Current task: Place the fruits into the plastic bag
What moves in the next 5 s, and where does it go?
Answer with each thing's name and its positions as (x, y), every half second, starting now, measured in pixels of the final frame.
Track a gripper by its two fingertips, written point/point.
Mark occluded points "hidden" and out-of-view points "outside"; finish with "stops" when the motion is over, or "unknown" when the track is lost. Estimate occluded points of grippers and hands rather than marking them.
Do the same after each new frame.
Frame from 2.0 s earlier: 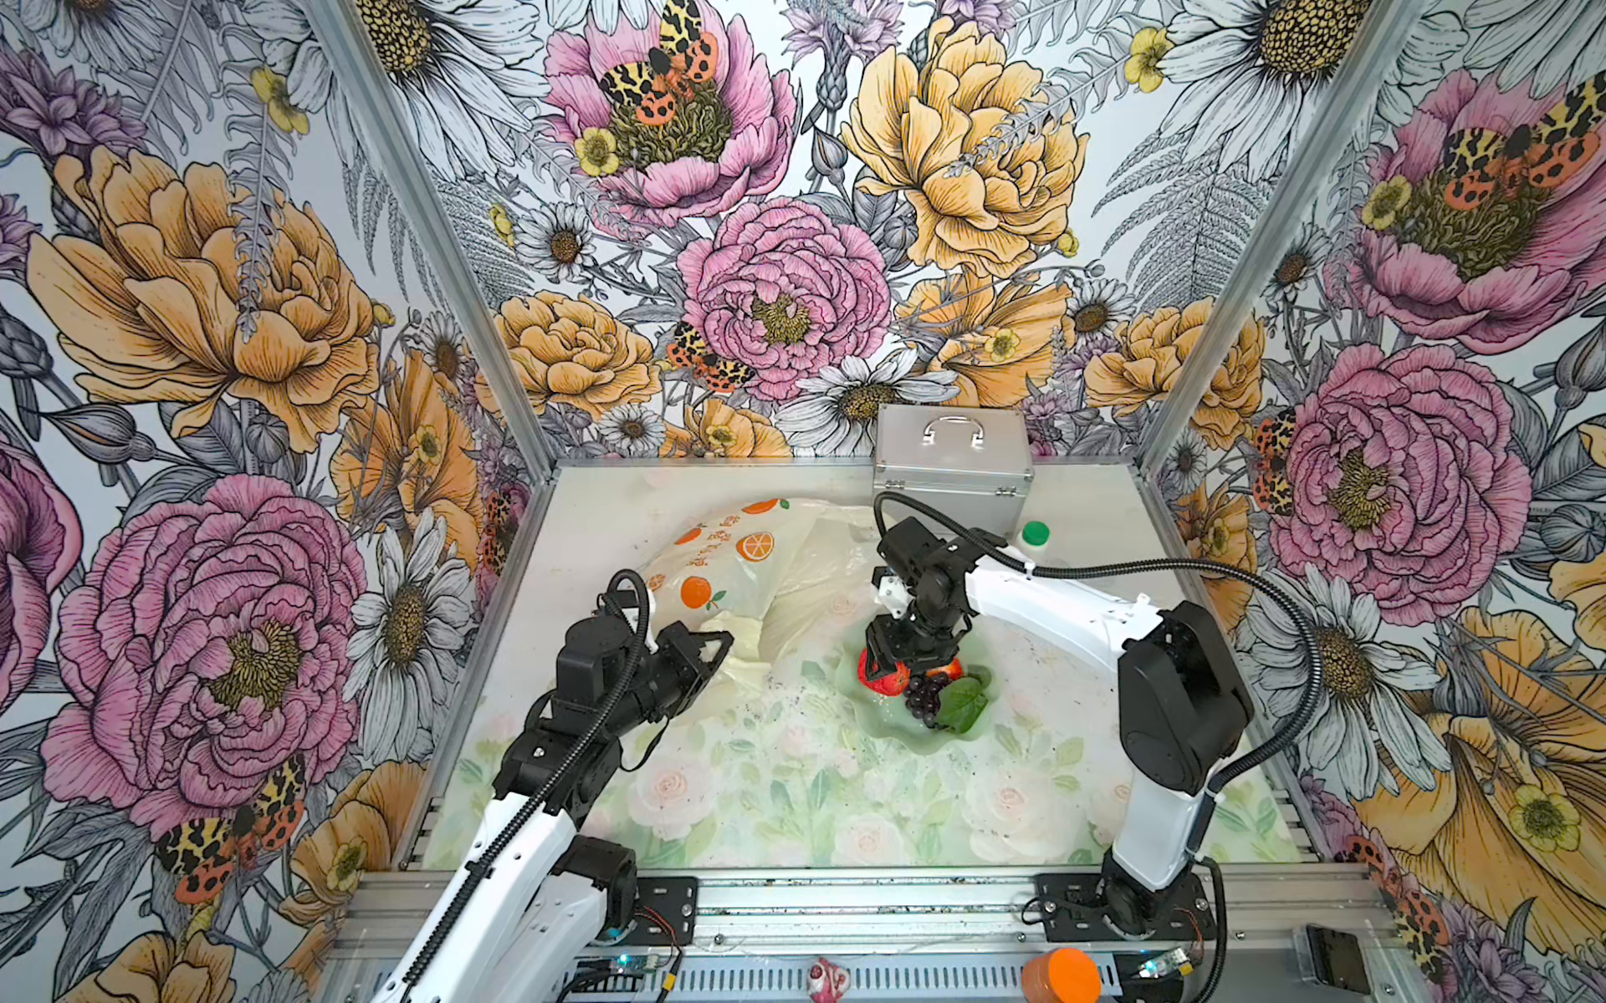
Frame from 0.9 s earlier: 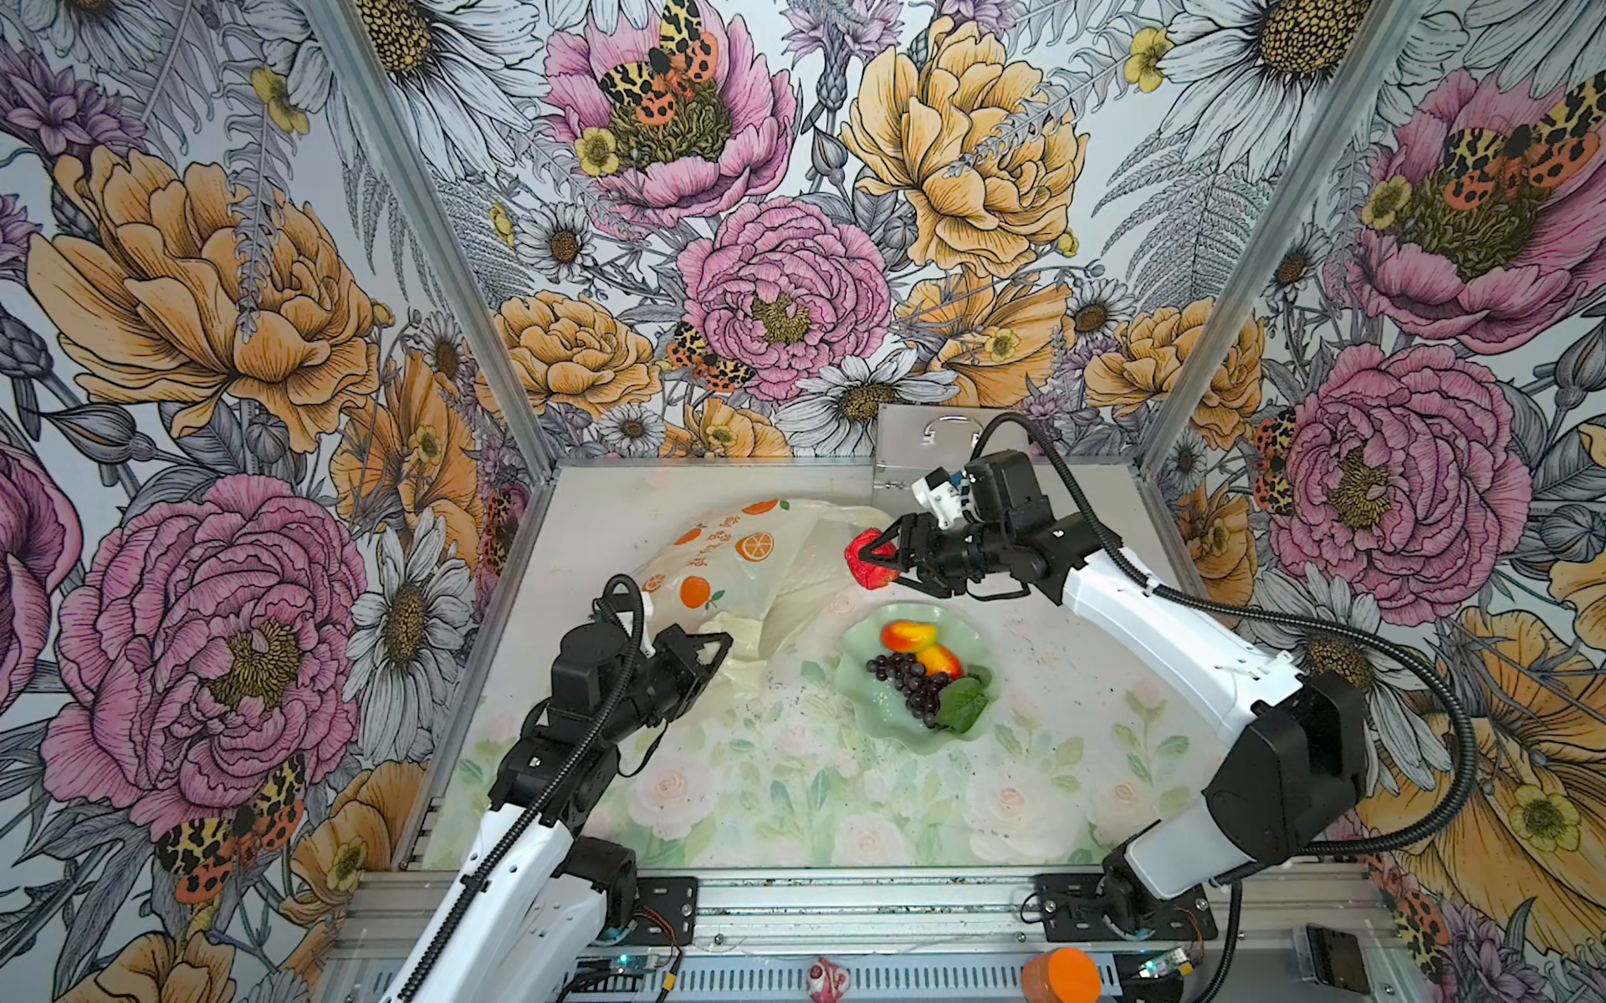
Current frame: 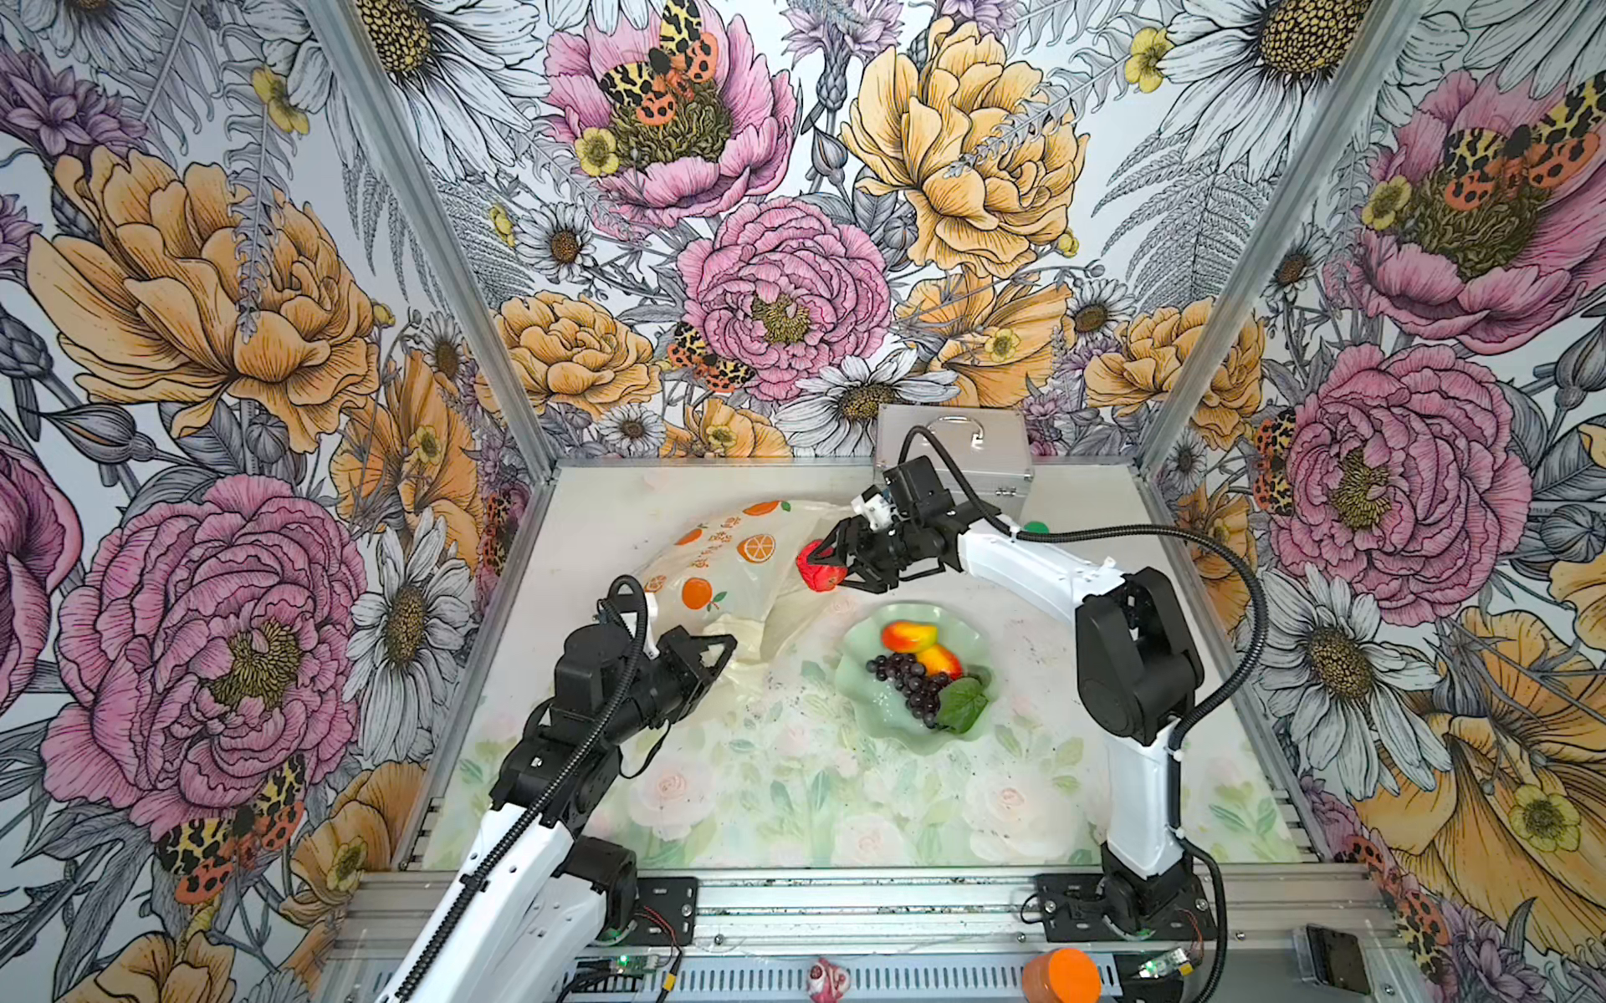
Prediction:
red apple: (821, 564) (791, 586) (761, 622) hidden hidden hidden hidden hidden hidden hidden hidden
robot's right gripper: (809, 561)/(833, 580) (780, 577)/(806, 596) (738, 609)/(768, 627) (718, 618)/(761, 644) (735, 613)/(778, 640) (783, 583)/(825, 610) (891, 573)/(952, 574) (930, 619)/(976, 626) (919, 645)/(959, 651) (905, 642)/(944, 648) (891, 633)/(929, 639)

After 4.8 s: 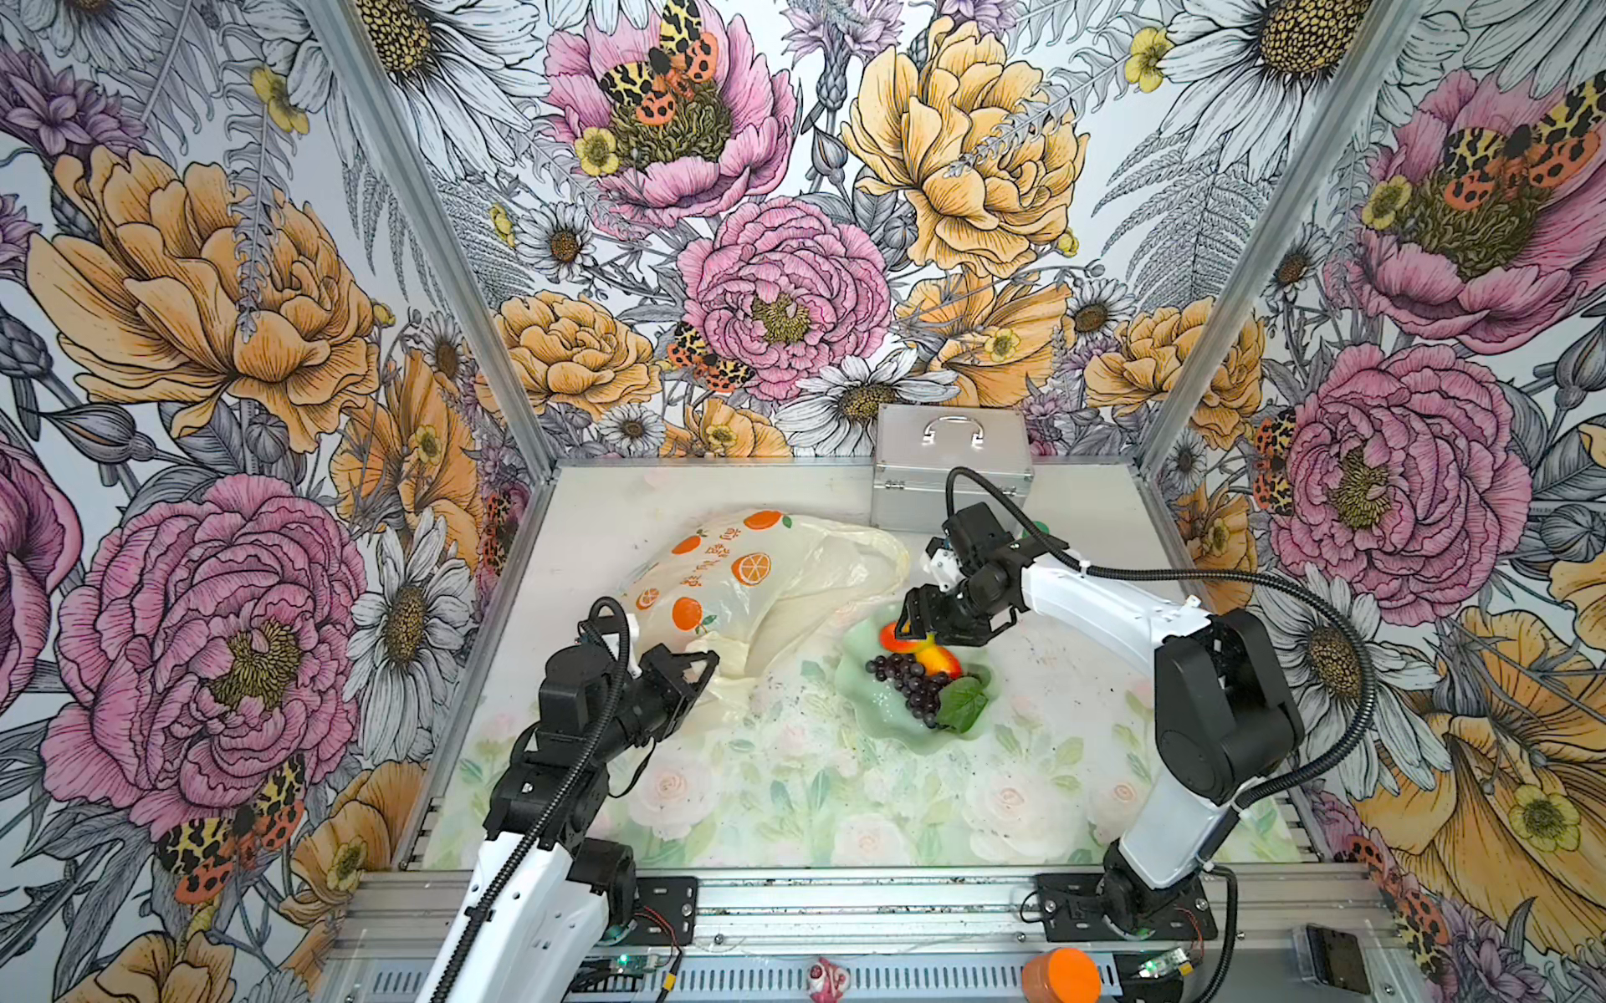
red-yellow mango: (906, 637) (900, 641) (904, 638) (914, 625) (923, 601) (911, 557) (846, 552) (821, 594) (784, 582) (755, 572) hidden
robot's right gripper: (896, 635)/(935, 641) (885, 636)/(923, 641) (882, 642)/(914, 645) (890, 632)/(913, 634) (904, 615)/(928, 619) (894, 563)/(915, 570) (828, 557)/(849, 563) (803, 598)/(825, 603) (781, 591)/(801, 596) (719, 576)/(742, 584) (710, 589)/(740, 599)

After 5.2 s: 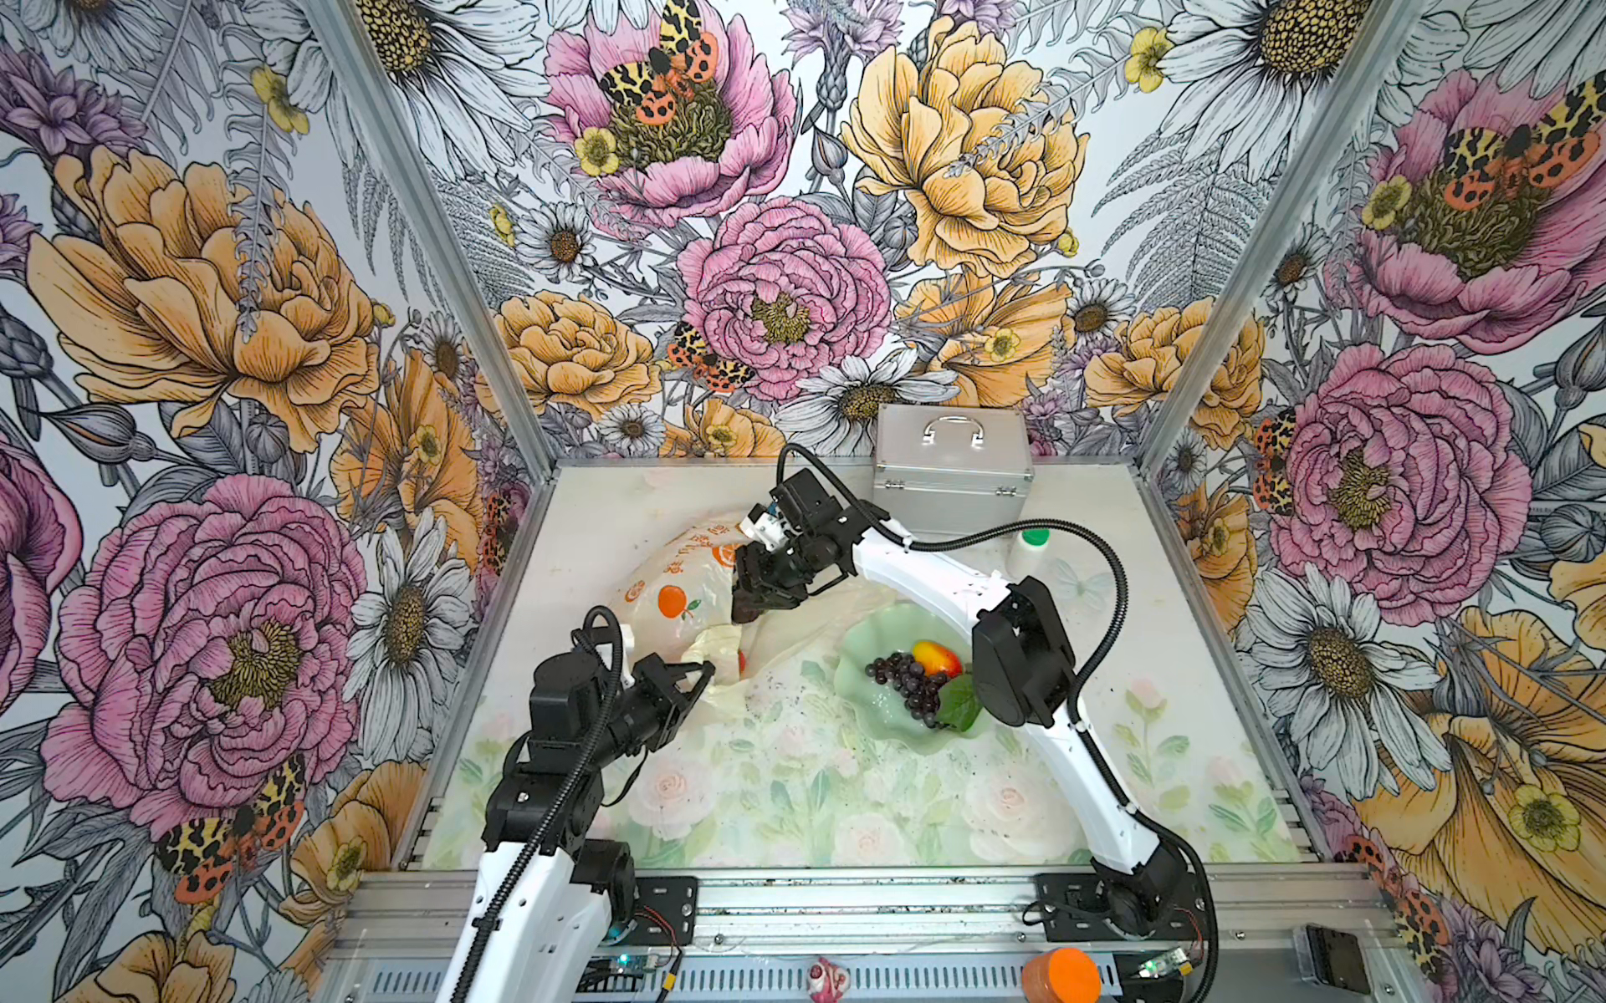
red-yellow mango: (936, 659) (936, 659) (936, 659) (936, 659) (936, 659) (936, 659) (939, 657) (938, 656) (936, 640) (931, 611) (918, 590)
robot's right gripper: (714, 596)/(745, 607) (749, 592)/(781, 601) (824, 597)/(857, 604) (923, 662)/(964, 658) (933, 661)/(970, 651) (933, 661)/(966, 649) (925, 669)/(958, 657) (923, 667)/(950, 658) (919, 641)/(946, 634) (916, 619)/(944, 615) (912, 566)/(936, 577)

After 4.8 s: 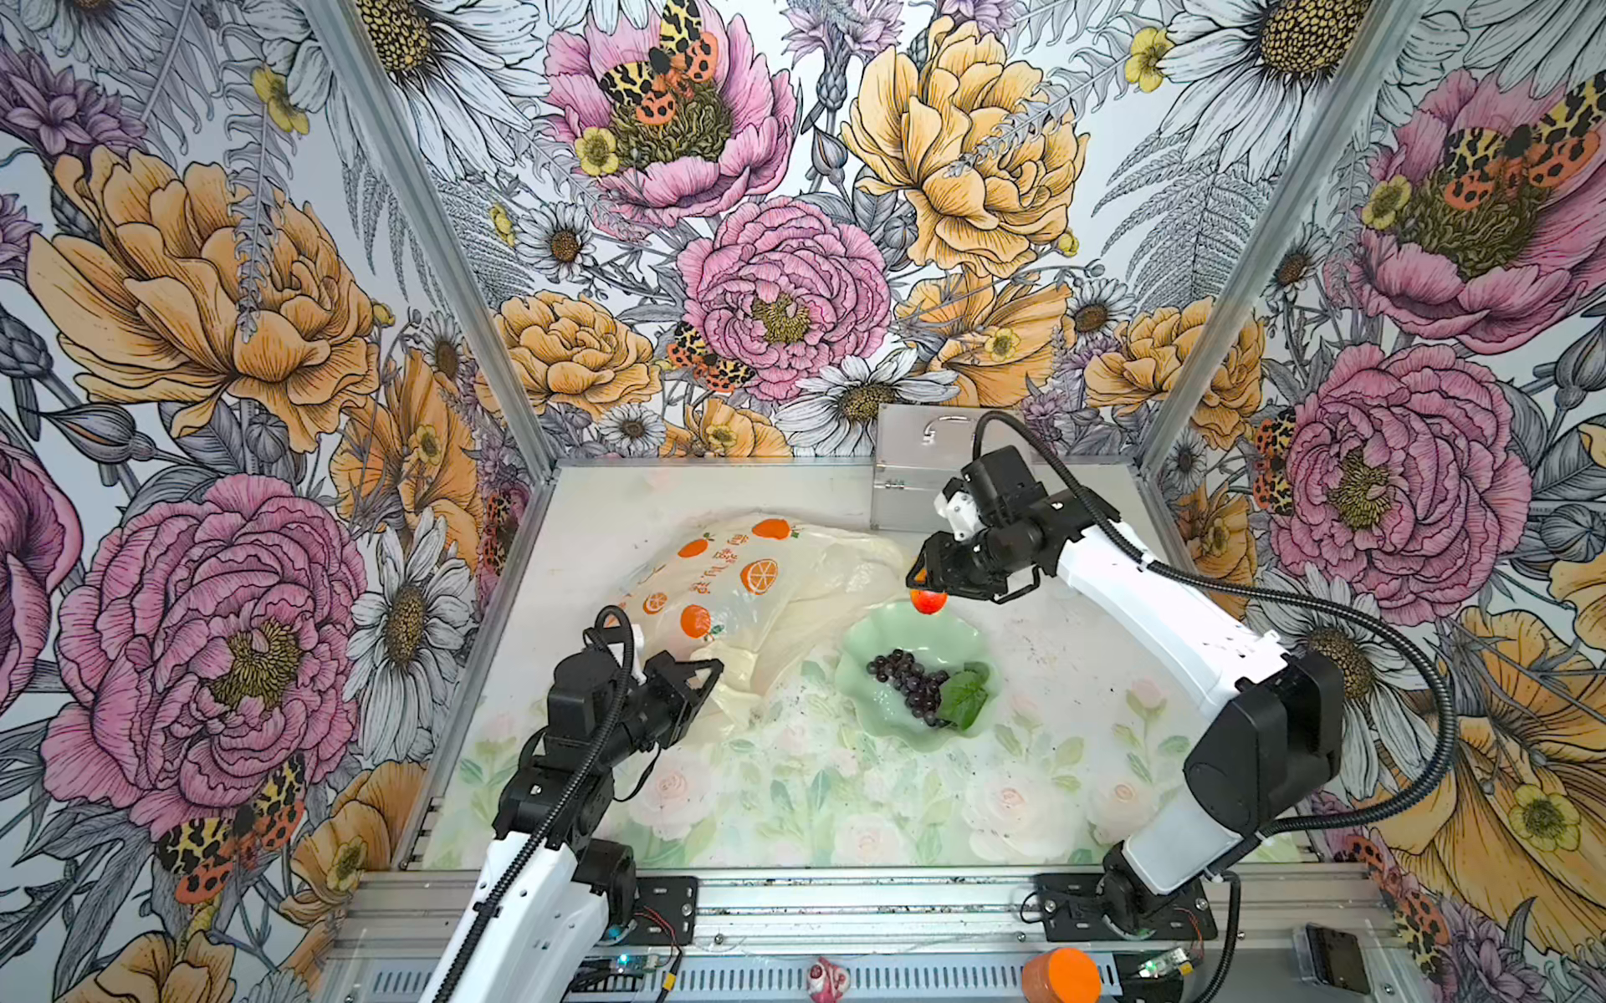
red-yellow mango: (928, 592) (896, 586) (864, 581) (835, 581) (815, 598) (792, 613) (768, 608) (733, 603) (737, 615) hidden hidden
robot's left gripper: (721, 666)/(721, 665) (720, 669)/(721, 668) (721, 671)/(722, 670) (722, 669)/(722, 668) (724, 667)/(724, 666) (725, 663)/(726, 662) (726, 662)/(726, 661) (728, 661)/(729, 660) (728, 637)/(728, 636) (725, 626)/(725, 626) (745, 644)/(745, 643)
robot's right gripper: (911, 582)/(939, 587) (906, 574)/(921, 596) (860, 568)/(871, 592) (820, 565)/(832, 588) (802, 581)/(815, 604) (778, 603)/(792, 626) (753, 595)/(766, 618) (708, 585)/(720, 607) (707, 597)/(721, 618) (704, 604)/(720, 622) (668, 561)/(682, 579)

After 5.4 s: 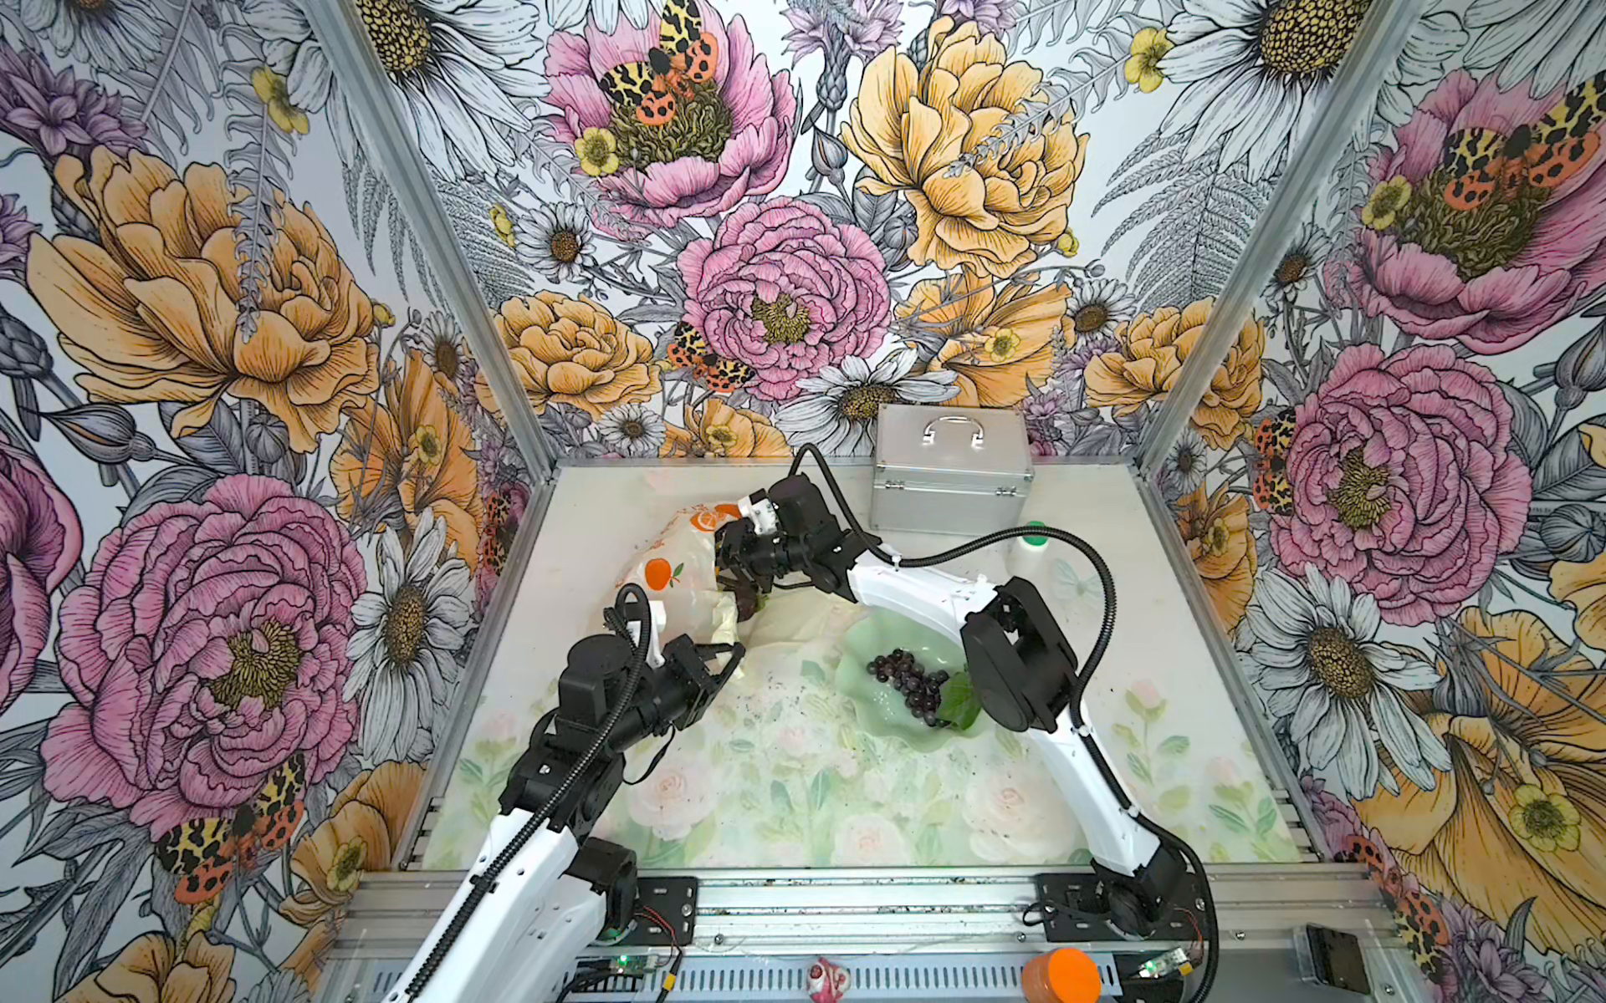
robot's left gripper: (742, 649)/(742, 649) (724, 650)/(724, 649) (717, 655)/(717, 654) (714, 653)/(715, 653) (706, 646)/(706, 645) (705, 644)/(705, 643) (709, 627)/(709, 626) (710, 624)/(711, 623) (708, 625)/(708, 624) (706, 654)/(706, 654) (717, 670)/(717, 670)
robot's right gripper: (691, 553)/(706, 570) (698, 537)/(714, 555) (687, 532)/(716, 561) (689, 555)/(730, 585) (742, 527)/(788, 549) (775, 499)/(818, 521) (796, 496)/(832, 521) (910, 523)/(943, 555) (953, 616)/(1000, 660) (964, 645)/(1009, 703) (943, 655)/(992, 706)

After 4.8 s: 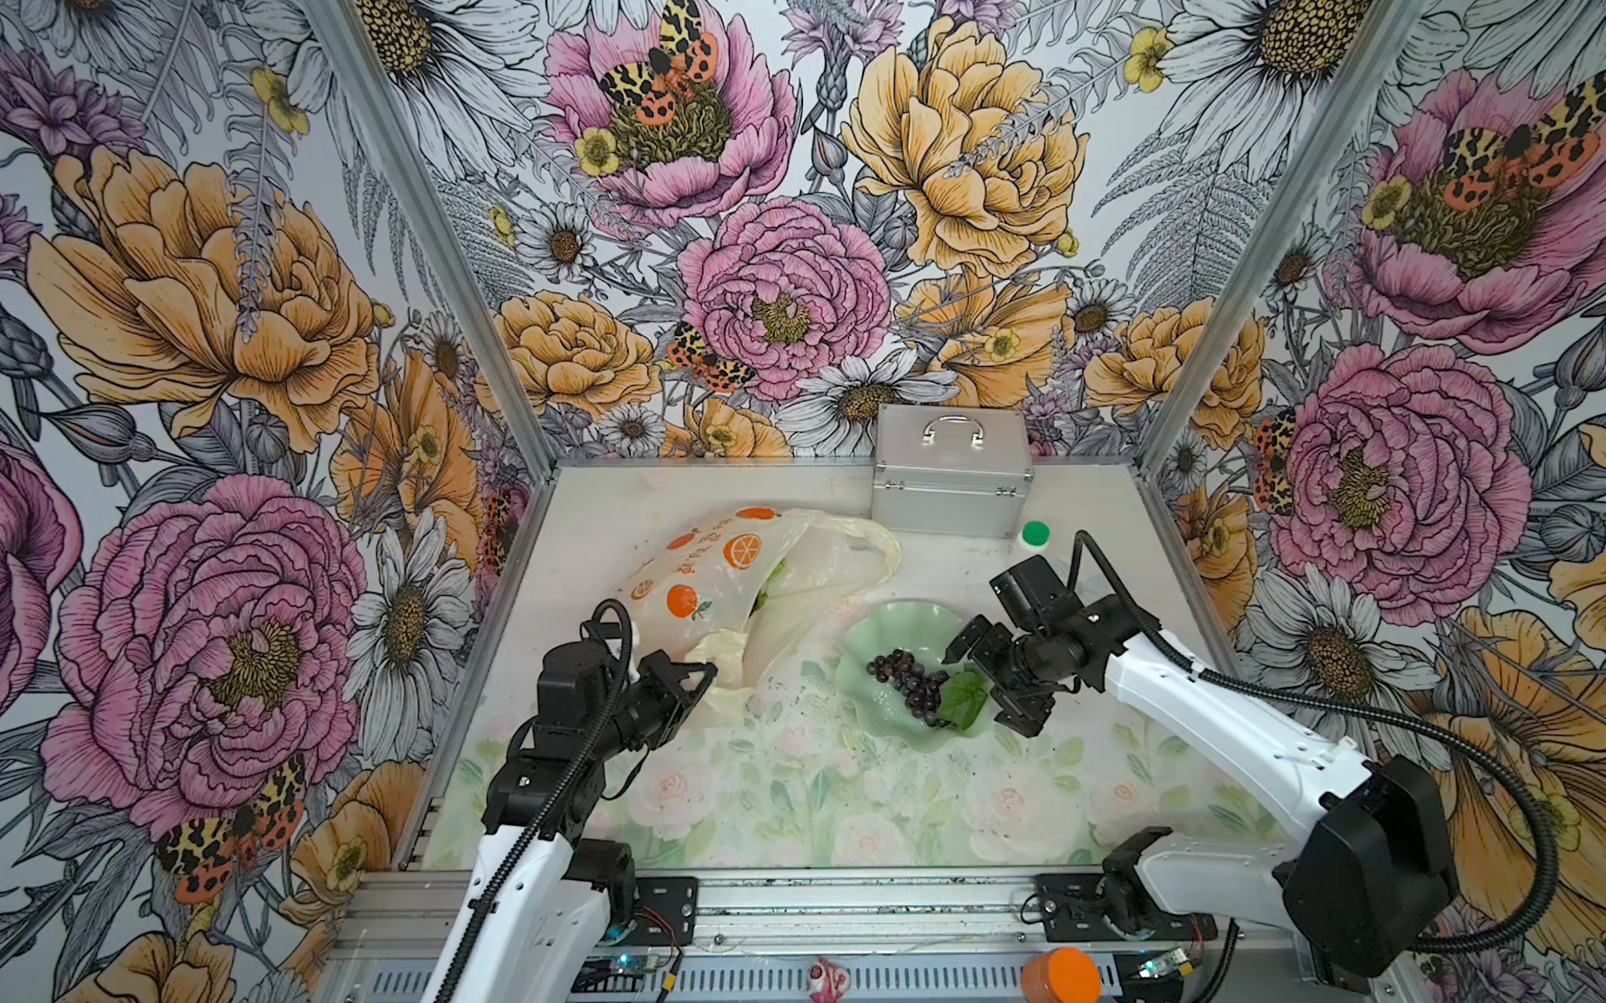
purple grapes with green leaf: (928, 690) (924, 690) (916, 686) (907, 681) (898, 676) (893, 685) (883, 680) (873, 667) (897, 639) (920, 598) (918, 534)
green scalloped bowl: (916, 672) (916, 672) (912, 669) (904, 663) (897, 658) (891, 670) (886, 670) stops
robot's left gripper: (714, 670)/(715, 669) (719, 669)/(719, 668) (718, 664)/(718, 663) (721, 668)/(721, 668) (724, 671)/(724, 670) (721, 667)/(722, 666) (725, 671)/(725, 670) (724, 674)/(724, 674) (727, 670)/(728, 669) (724, 643)/(724, 643) (726, 633)/(726, 633)
robot's right gripper: (947, 661)/(997, 716) (927, 656)/(976, 703) (914, 662)/(963, 706) (897, 631)/(944, 673) (890, 647)/(936, 688) (888, 659)/(933, 699) (884, 660)/(918, 687) (887, 650)/(903, 662) (919, 628)/(929, 635) (936, 591)/(946, 598) (936, 489)/(945, 496)

